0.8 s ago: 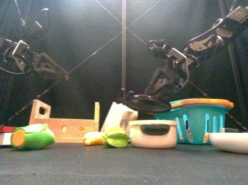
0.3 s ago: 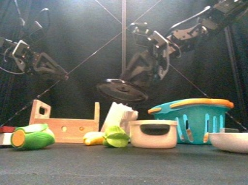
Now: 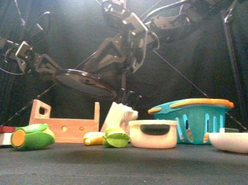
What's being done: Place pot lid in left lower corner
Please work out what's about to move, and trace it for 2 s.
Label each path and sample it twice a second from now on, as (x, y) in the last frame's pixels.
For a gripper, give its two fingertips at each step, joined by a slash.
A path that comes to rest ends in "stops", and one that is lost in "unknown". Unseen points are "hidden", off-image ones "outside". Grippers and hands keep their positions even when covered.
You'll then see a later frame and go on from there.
round black pot lid: (85, 84) (22, 85) (16, 109) (10, 132) (5, 151)
right gripper: (81, 71)/(89, 74) (10, 70)/(22, 75) outside outside outside

